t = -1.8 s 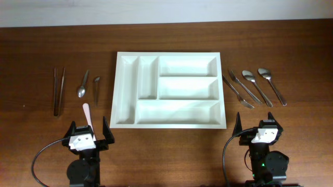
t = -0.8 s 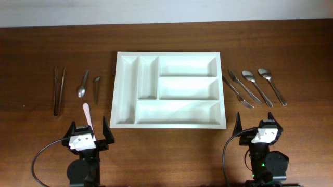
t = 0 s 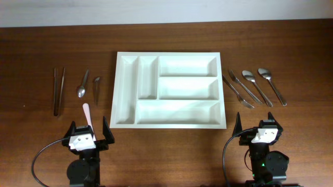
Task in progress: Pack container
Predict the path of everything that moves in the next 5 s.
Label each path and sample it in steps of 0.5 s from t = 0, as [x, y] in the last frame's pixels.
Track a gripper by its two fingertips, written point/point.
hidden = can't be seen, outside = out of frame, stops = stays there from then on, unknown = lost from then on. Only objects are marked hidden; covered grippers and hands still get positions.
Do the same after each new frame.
robot's right gripper: [239, 113]/[267, 113] [239, 113]/[267, 113] [239, 113]/[267, 113] [237, 114]/[265, 112] [243, 90]/[274, 85] [229, 89]/[251, 83] [233, 90]/[243, 86] [240, 88]/[248, 85] [237, 93]/[244, 91] [236, 95]/[242, 93] [237, 97]/[237, 97]

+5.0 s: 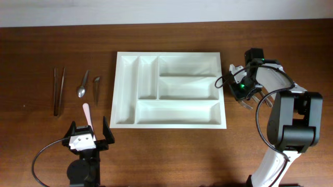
metal fork: [238, 94] [238, 88] [238, 78] [205, 79] [190, 79] [186, 90] [184, 97] stops
robot's right gripper: [237, 97]/[237, 97] [238, 90]/[238, 90] [233, 81]/[234, 81] [195, 85]/[195, 85] [193, 82]/[193, 82] [194, 88]/[200, 79] [234, 81]/[243, 75] [239, 81]/[246, 77] [236, 89]/[242, 85] [235, 89]/[241, 86] [234, 79]/[243, 75]

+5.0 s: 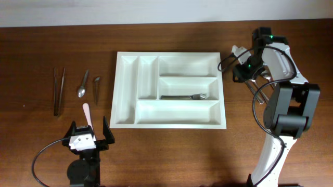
metal fork: [248, 86] [248, 86] [248, 86] [248, 86] [244, 89] [236, 78] [216, 72] [195, 75] [193, 79] [189, 91] [187, 95]
robot's right gripper: [234, 79]/[243, 75] [242, 76]/[254, 72] [243, 81]/[252, 78] [241, 88]/[250, 85] [243, 87]/[243, 87] [239, 68]/[239, 68] [206, 74]/[206, 73] [196, 77]/[196, 77] [193, 78]/[193, 78] [187, 93]/[189, 86] [196, 85]/[206, 71]

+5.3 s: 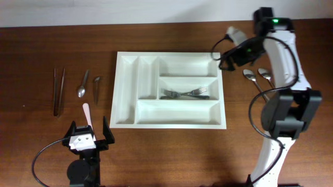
large metal spoon: [257, 87] [257, 87] [257, 87] [255, 88] [240, 64] [206, 59] [194, 70] [188, 69] stops
large metal spoon: [272, 86] [272, 86] [272, 86] [272, 86] [272, 86] hidden [272, 86] [272, 86] [272, 86] [271, 86] [267, 80]
robot's right gripper: [221, 67]/[238, 59] [249, 70]/[265, 66] [249, 88]/[260, 85] [254, 85]/[254, 85] [241, 59]/[241, 59] [199, 59]/[199, 59] [191, 71]/[194, 60] [213, 55]/[225, 45] [270, 61]/[287, 56] [265, 85]/[278, 82] [264, 83]/[265, 83]

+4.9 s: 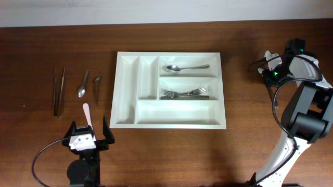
large metal spoon: [268, 87] [261, 55] [220, 49] [202, 59] [188, 70] stops
robot's left gripper: [75, 122]/[104, 117] [75, 122]/[104, 117] [75, 122]/[104, 117] [75, 122]/[104, 117] [75, 122]/[104, 117] [75, 122]/[104, 117] [76, 122]/[105, 117] [62, 123]/[94, 116] [55, 104]/[89, 100] [69, 123]/[95, 114] [74, 124]/[94, 114]
robot's right gripper: [266, 83]/[266, 83] [257, 51]/[257, 51] [196, 49]/[196, 49] [189, 55]/[189, 55] [186, 62]/[191, 50] [227, 40]/[251, 35] [250, 48]/[276, 47] stops

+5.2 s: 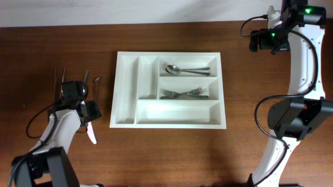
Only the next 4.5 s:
pink plastic knife: [89, 123] [90, 123] [91, 124] [90, 124] [90, 124] [89, 125] [90, 124] [90, 122] [102, 102] [112, 86]
robot's left gripper: [76, 121]/[94, 113] [82, 118]/[95, 112] [88, 115]/[91, 114] [77, 84]/[79, 84] [77, 104]/[89, 99] [82, 123]/[93, 118] [86, 124]/[93, 120] [89, 120]/[91, 119] [82, 93]/[84, 92] [142, 84]/[143, 85]

